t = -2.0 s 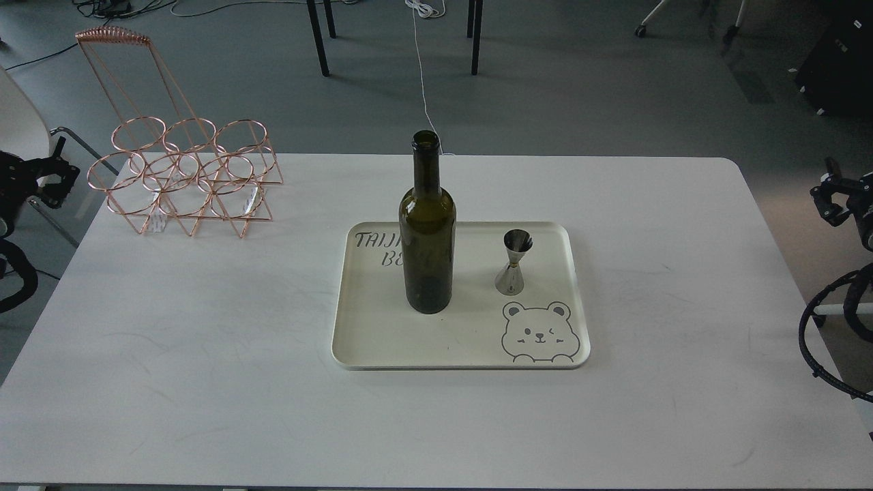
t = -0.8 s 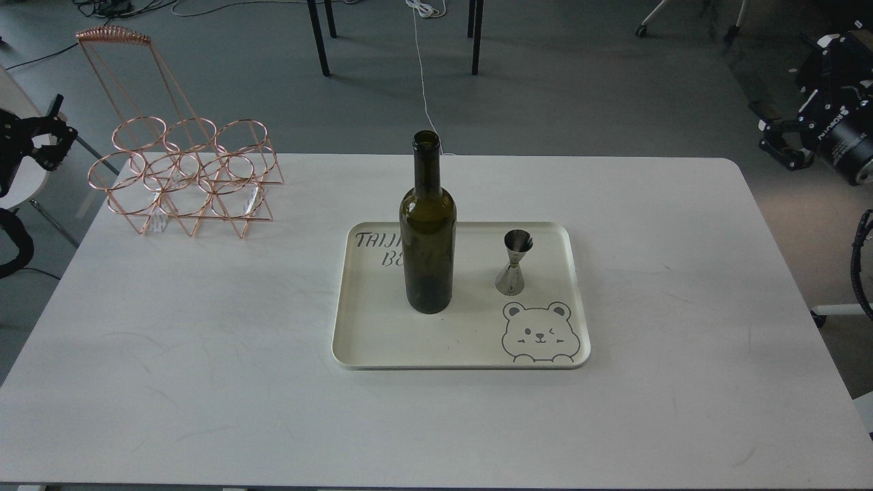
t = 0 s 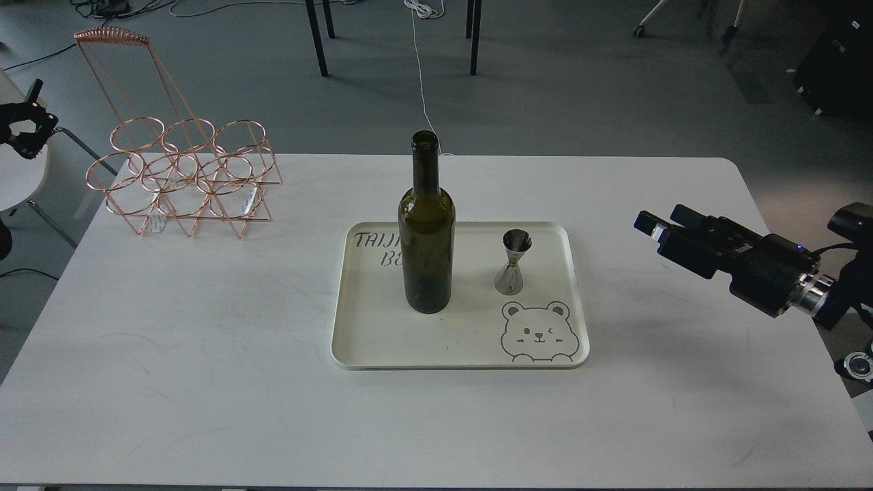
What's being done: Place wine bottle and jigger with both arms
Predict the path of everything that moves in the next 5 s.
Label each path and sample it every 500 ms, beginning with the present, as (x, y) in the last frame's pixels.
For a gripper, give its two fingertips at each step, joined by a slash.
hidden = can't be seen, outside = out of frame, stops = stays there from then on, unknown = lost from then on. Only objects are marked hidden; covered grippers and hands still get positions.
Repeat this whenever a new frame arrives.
steel jigger: (513, 262) (513, 262) (513, 262) (513, 261) (510, 247) (626, 194) (723, 246) (722, 261) (714, 267) (707, 270) (707, 270)
robot's left gripper: outside/(31, 79) outside/(37, 81) outside/(32, 80) outside/(31, 79) outside/(29, 78) outside/(10, 68) outside/(26, 68) outside/(27, 64) outside/(25, 64) outside/(9, 46) outside/(46, 39)
robot's right gripper: (637, 221)/(668, 215) (538, 279)/(569, 256) (504, 265)/(526, 248) (498, 263)/(505, 257) (500, 246)/(501, 244) (615, 190)/(617, 189) (715, 239)/(718, 239) (707, 259)/(718, 259) (688, 262)/(722, 260) (707, 310)/(747, 307) (787, 92)/(815, 111)

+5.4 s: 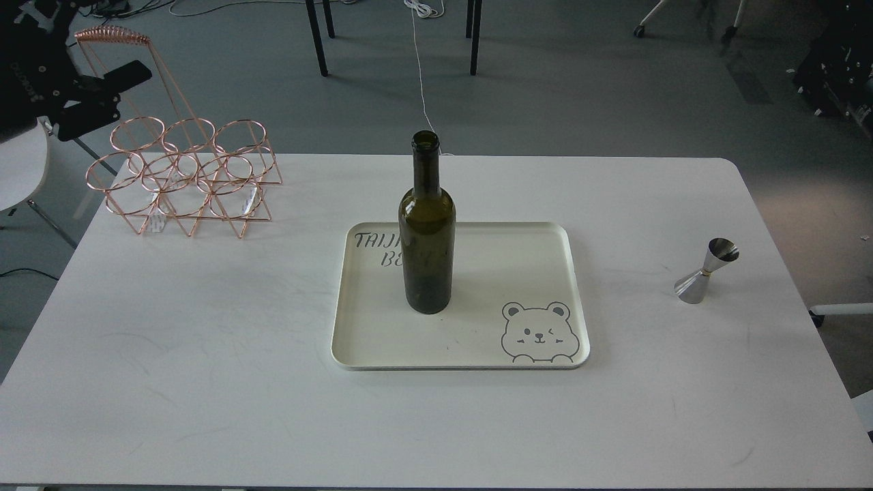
dark green wine bottle: (427, 232) (427, 232) (427, 232) (427, 232) (428, 233) (408, 211) (304, 120) (194, 87) (190, 92) (202, 109) (214, 143)
robot's left gripper: outside/(150, 65) (340, 145)/(300, 138) (424, 178)/(383, 146) (460, 184)/(426, 156) (458, 170)/(442, 157) (438, 156)/(432, 152) (292, 14)/(284, 11) outside outside (197, 18)/(184, 14) (217, 53)/(179, 43)
robot's right gripper: outside/(821, 36) outside outside stops

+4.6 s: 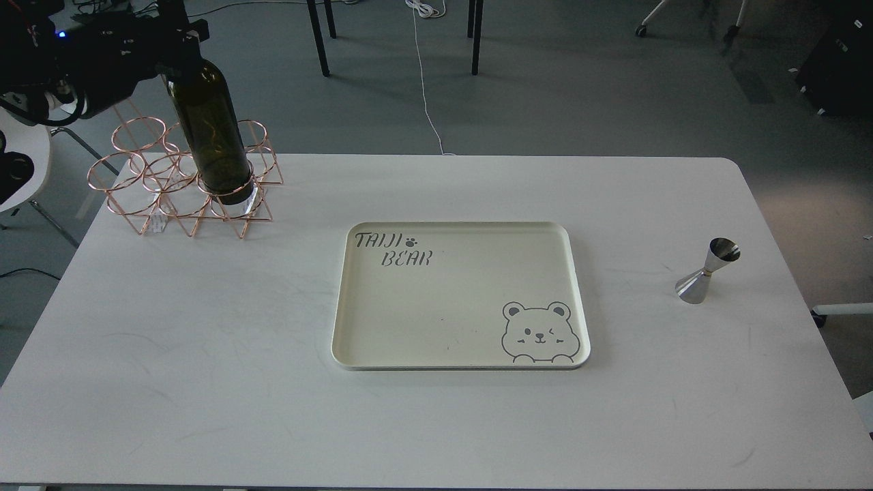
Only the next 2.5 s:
dark green wine bottle: (206, 115) (217, 151) stops
robot's left gripper: (208, 26)/(193, 21) (217, 57)/(173, 46) outside/(120, 14) outside outside/(3, 45) outside/(44, 92)

